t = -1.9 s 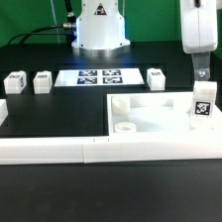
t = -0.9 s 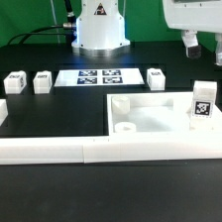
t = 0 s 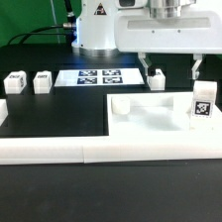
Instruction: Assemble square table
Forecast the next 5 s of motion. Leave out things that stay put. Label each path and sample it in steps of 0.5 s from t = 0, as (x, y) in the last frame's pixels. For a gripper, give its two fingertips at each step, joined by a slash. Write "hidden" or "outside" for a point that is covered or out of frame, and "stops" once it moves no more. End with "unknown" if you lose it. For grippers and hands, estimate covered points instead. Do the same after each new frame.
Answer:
white table leg: (156, 79) (156, 79) (156, 79) (156, 79) (156, 79) (156, 79) (153, 77) (147, 67) (141, 57) (136, 51) (139, 58)
gripper: (157, 77)/(192, 79) (154, 78)/(191, 77) (152, 80)/(183, 79) (141, 74)/(171, 74) (137, 77)/(167, 78) (142, 78)/(171, 81) (148, 78)/(161, 80) (146, 77)/(159, 79) (126, 50)/(141, 52) (127, 47)/(144, 49) (132, 48)/(151, 48)

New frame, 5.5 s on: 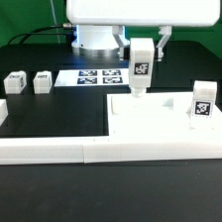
white table leg: (141, 66) (136, 81) (131, 95) (136, 96) (133, 95) (128, 97) (130, 104) (130, 105) (130, 105) (128, 104) (128, 104)
gripper: (128, 59)/(149, 60) (126, 60)/(147, 60) (120, 86)/(140, 87) (125, 88)/(145, 89) (122, 86)/(142, 88) (117, 89)/(137, 91) (118, 95)/(138, 97) (106, 94)/(149, 98) (105, 95)/(149, 98) (100, 80)/(147, 79) (100, 88)/(147, 86)

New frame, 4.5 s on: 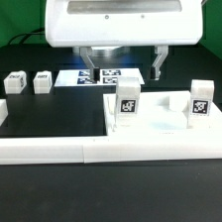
white table leg: (128, 104) (128, 104) (126, 104) (122, 104) (121, 104) (122, 104) (123, 104) (122, 104) (121, 104) (120, 104) (122, 105)
gripper: (100, 80)/(147, 79) (100, 88)/(147, 86) (99, 93)/(143, 92) (112, 92)/(132, 93) (114, 92)/(129, 96) (121, 91)/(126, 98) (119, 89)/(132, 99) (111, 89)/(143, 98) (96, 98)/(139, 100) (102, 99)/(130, 99) (109, 98)/(125, 100)

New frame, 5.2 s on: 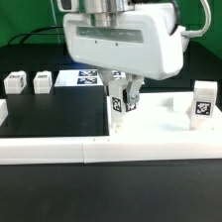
gripper: (113, 97)/(127, 101) (122, 97)/(125, 103) (118, 94)/(137, 105) (110, 96)/(148, 103) (108, 101)/(151, 101) (119, 101)/(136, 103) (124, 101)/(128, 106) (121, 100)/(134, 108) (111, 101)/(143, 107) (104, 104)/(149, 102) (116, 103)/(137, 104)

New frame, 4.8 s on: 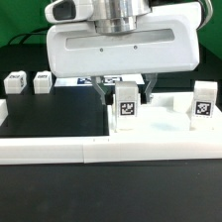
gripper: (112, 104)/(141, 103) (117, 103)/(133, 105) (132, 103)/(129, 110) (122, 101)/(140, 112) (111, 103)/(145, 109) (110, 104)/(137, 107) (115, 103)/(128, 108) (121, 101)/(119, 109) (126, 99)/(117, 113) (123, 99)/(133, 114) (110, 102)/(144, 109)

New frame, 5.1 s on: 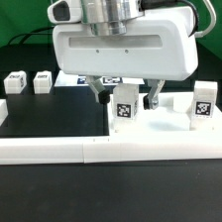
gripper: (107, 103)/(145, 108) (114, 104)/(135, 108) (118, 103)/(126, 109) (126, 102)/(120, 109) (127, 99)/(117, 111) (137, 76)/(124, 89) (137, 71)/(125, 84) (131, 73)/(126, 84) (120, 74)/(140, 79) (114, 76)/(143, 79) (114, 76)/(143, 79)

